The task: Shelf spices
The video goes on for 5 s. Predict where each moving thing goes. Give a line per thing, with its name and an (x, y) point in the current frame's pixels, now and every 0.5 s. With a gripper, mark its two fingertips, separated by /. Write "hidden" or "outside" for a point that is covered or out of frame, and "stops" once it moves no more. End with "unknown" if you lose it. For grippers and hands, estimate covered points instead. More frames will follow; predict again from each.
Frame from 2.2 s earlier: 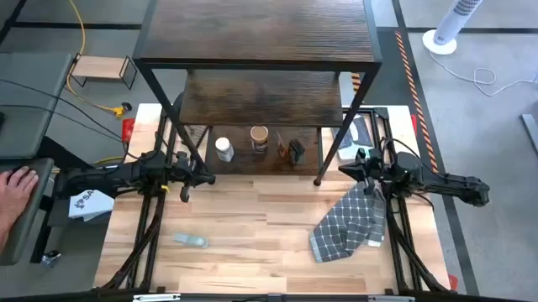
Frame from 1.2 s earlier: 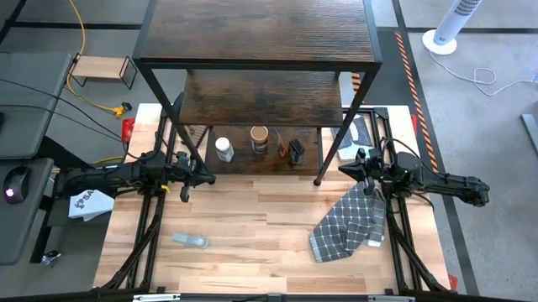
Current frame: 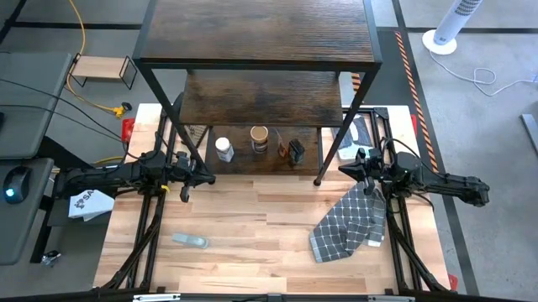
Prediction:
dark wooden shelf unit: (261, 82) (261, 82) (261, 82) (261, 82) (261, 80) (261, 80) (261, 80) (261, 80) (261, 80) (268, 81) (280, 85)
black spice tin: (297, 151) (297, 151) (297, 151) (297, 151) (298, 150) (298, 150) (298, 150) (298, 150) (298, 150) (301, 151) (308, 152)
clear container of brown spice: (282, 147) (282, 147) (282, 147) (282, 146) (283, 145) (283, 145) (283, 145) (283, 145) (283, 145) (287, 146) (294, 148)
spice jar with tan lid: (259, 139) (259, 139) (259, 139) (259, 139) (261, 137) (261, 137) (261, 137) (261, 137) (261, 137) (264, 138) (272, 141)
white-capped spice bottle: (224, 149) (224, 149) (224, 149) (225, 149) (225, 146) (225, 146) (225, 146) (225, 146) (225, 146) (229, 148) (236, 153)
robot's left gripper: (216, 179)/(216, 179) (216, 179)/(216, 179) (216, 179)/(216, 179) (216, 178)/(216, 178) (216, 173)/(216, 173) (202, 157)/(202, 157) (184, 156)/(184, 156) (179, 146)/(179, 146) (182, 134)/(182, 134) (201, 143)/(201, 143) (210, 154)/(210, 154)
robot's right gripper: (338, 168)/(338, 168) (338, 168)/(338, 168) (393, 132)/(393, 132) (366, 122)/(366, 122) (342, 109)/(342, 109) (365, 99)/(365, 99) (380, 97)/(380, 97) (378, 100)/(379, 100) (361, 136)/(361, 136) (340, 151)/(340, 151) (340, 153)/(340, 153)

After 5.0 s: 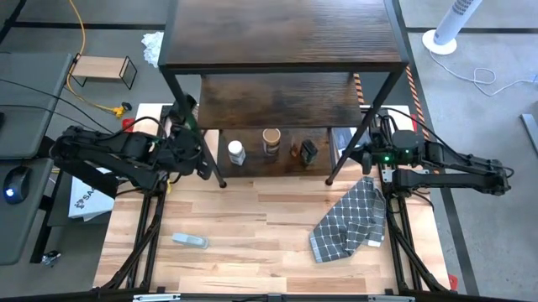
black spice tin: (308, 152) (309, 156) (309, 159) (310, 158) (311, 154) (311, 145) (311, 139) (311, 137) (311, 137) hidden hidden
clear container of brown spice: (294, 148) (295, 152) (295, 155) (295, 155) (296, 152) (297, 144) (297, 138) stops
robot's left gripper: (210, 154)/(210, 154) (209, 164)/(209, 164) (196, 154)/(196, 154) (203, 156)/(203, 156) (211, 170)/(211, 170) (215, 180)/(215, 180) (220, 181)/(220, 181) (215, 167)/(215, 167) (213, 157)/(216, 160) (210, 152)/(218, 161) (210, 153)/(218, 162)
robot's right gripper: (340, 153)/(340, 153) (338, 154)/(338, 154) (348, 163)/(348, 163) (341, 173)/(341, 173) (339, 162)/(339, 162) (340, 145)/(340, 145) (324, 143)/(324, 143) (313, 156)/(313, 156) (306, 148)/(315, 138) (307, 139)/(317, 128) (302, 143)/(311, 131)

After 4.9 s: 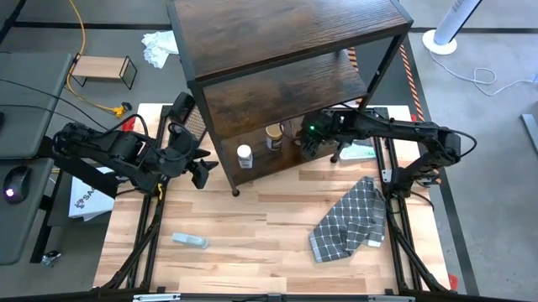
dark wooden shelf unit: (281, 76) (292, 82) (303, 87) (309, 90) stops
black spice tin: hidden hidden hidden (302, 195) (292, 209) (283, 224) (281, 227) stops
clear container of brown spice: (297, 136) (303, 141) (310, 146) (314, 149) (314, 149) (314, 149) (314, 149) (314, 149) hidden hidden hidden
spice jar with tan lid: (274, 137) (280, 141) (286, 144) (290, 147) stops
white-capped spice bottle: (245, 156) (250, 159) (255, 161) stops
robot's right gripper: (303, 142)/(312, 130) (310, 142)/(313, 138) (324, 178)/(327, 174) (303, 211)/(304, 204) (280, 232)/(279, 223) (280, 225)/(281, 210) (313, 189)/(327, 181) (325, 155)/(339, 152) (315, 145)/(328, 140) (309, 145)/(322, 139) (310, 144)/(311, 143)

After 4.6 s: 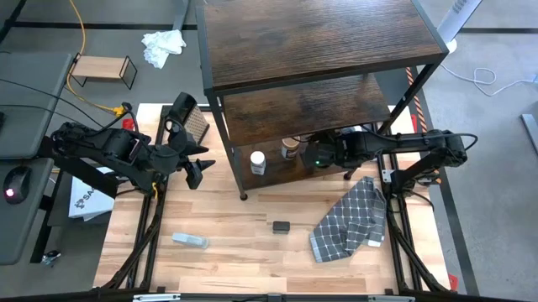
dark wooden shelf unit: (309, 90) (309, 90) (309, 90) (309, 90) (309, 90) (309, 90) (309, 90) (309, 90) (308, 89) (301, 85) (294, 82)
spice jar with tan lid: (290, 147) (290, 147) (290, 147) (290, 147) (290, 147) (290, 147) (290, 147) (290, 147) (289, 146) (285, 142) (281, 138)
white-capped spice bottle: (258, 163) (258, 163) (258, 163) (258, 163) (258, 163) (258, 163) (258, 163) (258, 163) (257, 162) (252, 156) (246, 150)
robot's left gripper: (209, 149)/(215, 161) (209, 149)/(215, 161) (208, 149)/(215, 161) (208, 146)/(215, 157) (208, 147)/(215, 158) (208, 147)/(215, 158) (210, 167)/(213, 177) (229, 197)/(229, 197) (242, 179)/(242, 179) (242, 168)/(242, 168) (225, 155)/(225, 155)
robot's right gripper: (310, 144)/(322, 139) (308, 147)/(309, 147) (310, 187)/(310, 187) (301, 209)/(301, 209) (296, 206)/(297, 206) (294, 211)/(299, 205) (294, 203)/(300, 194) (300, 185)/(308, 179) (300, 178)/(309, 174) stops

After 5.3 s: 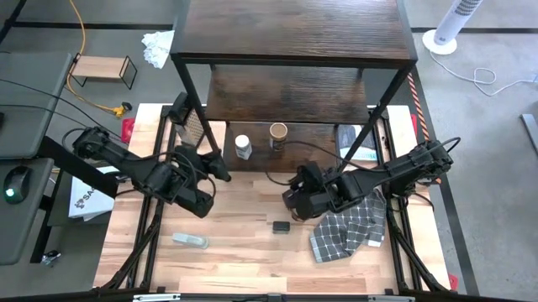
dark wooden shelf unit: (289, 80) (289, 80) (289, 80) (299, 83) (313, 92) (318, 96) stops
spice jar with tan lid: (278, 136) (278, 136) (278, 136) (285, 139) (294, 148) (297, 153) (297, 153) hidden hidden hidden hidden
white-capped spice bottle: (243, 147) (243, 147) (243, 147) (251, 153) (263, 166) (267, 172) stops
robot's left gripper: (221, 150)/(221, 150) (204, 160)/(204, 160) (201, 137)/(201, 137) (222, 144)/(222, 144) (239, 164)/(239, 164) (238, 165)/(238, 165) (221, 157)/(221, 157) (214, 154)/(214, 154) stops
robot's right gripper: (287, 181)/(295, 176) (284, 192)/(291, 185) (287, 195)/(295, 189) (291, 198)/(298, 191) (294, 178)/(302, 172) (293, 173)/(304, 165) (288, 169)/(305, 159) (289, 152)/(307, 145) (287, 149)/(304, 143) (284, 150)/(300, 144) (285, 149)/(298, 143)

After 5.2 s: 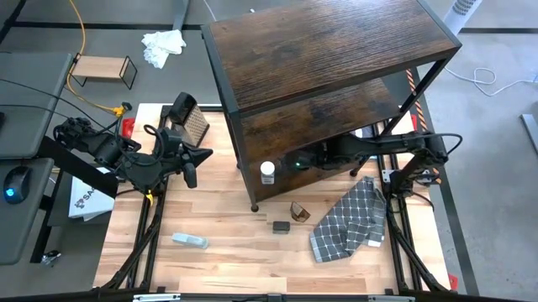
spice jar with tan lid: hidden (309, 180) (321, 197) (322, 202) stops
robot's left gripper: (213, 150)/(213, 150) (211, 152)/(211, 152) (210, 151)/(210, 151) (210, 151)/(210, 151) (210, 152)/(210, 152) (210, 159)/(210, 159) (220, 179)/(220, 179) stops
robot's right gripper: (287, 152)/(300, 146) (301, 188)/(312, 176) (319, 199)/(333, 191) (315, 197)/(329, 193) (307, 200)/(326, 196) (294, 187)/(313, 175) (267, 186)/(279, 168) (263, 176)/(272, 158) (265, 172)/(275, 155) (261, 173)/(269, 160) (273, 173)/(279, 163)

